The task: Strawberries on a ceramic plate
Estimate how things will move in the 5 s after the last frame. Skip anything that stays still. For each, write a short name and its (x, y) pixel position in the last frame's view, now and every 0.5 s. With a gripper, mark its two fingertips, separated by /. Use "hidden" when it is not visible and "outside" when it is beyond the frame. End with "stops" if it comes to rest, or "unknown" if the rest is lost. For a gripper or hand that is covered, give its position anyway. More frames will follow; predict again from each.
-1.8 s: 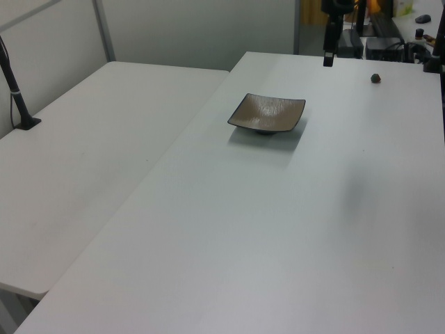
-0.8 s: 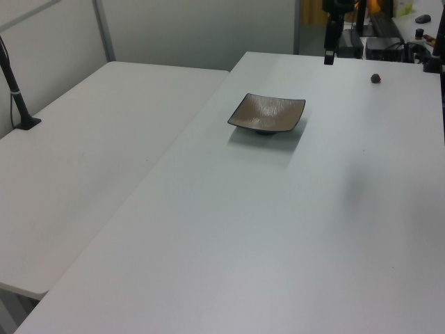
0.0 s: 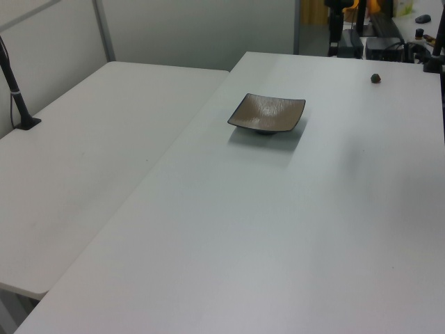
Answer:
small red strawberry: (375, 79) (375, 79) (375, 79) (375, 79) (375, 79) (375, 79) (375, 79) (375, 78) (373, 69) (368, 55) (361, 32)
gripper: (333, 44)/(332, 55) (351, 33)/(350, 43) (367, 39)/(365, 49) (374, 47)/(375, 57) (370, 59)/(374, 70) (371, 66)/(374, 79) (372, 75)/(375, 86) (371, 79)/(372, 84) (370, 76)/(371, 80) (365, 55)/(367, 59) (358, 32)/(361, 36)

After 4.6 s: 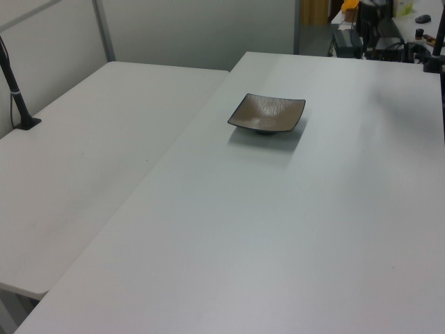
small red strawberry: (367, 50) (360, 30) (344, 39) (323, 51) (291, 70) (268, 83) (261, 93) (259, 106) (261, 114) (266, 119) (267, 119)
gripper: (365, 52)/(367, 55) (358, 30)/(361, 33) (345, 31)/(348, 35) (321, 52)/(324, 56) (286, 71)/(288, 76) (262, 82)/(263, 88) (259, 94)/(260, 100) (254, 108)/(255, 114) (254, 107)/(255, 119) (258, 78)/(260, 97) (293, 57)/(293, 71)

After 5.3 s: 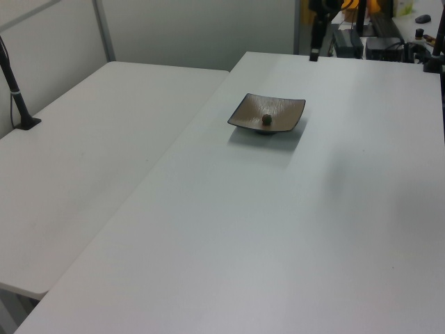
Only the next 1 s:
gripper: (317, 47)/(314, 60) (332, 51)/(326, 63) (329, 57)/(324, 69)

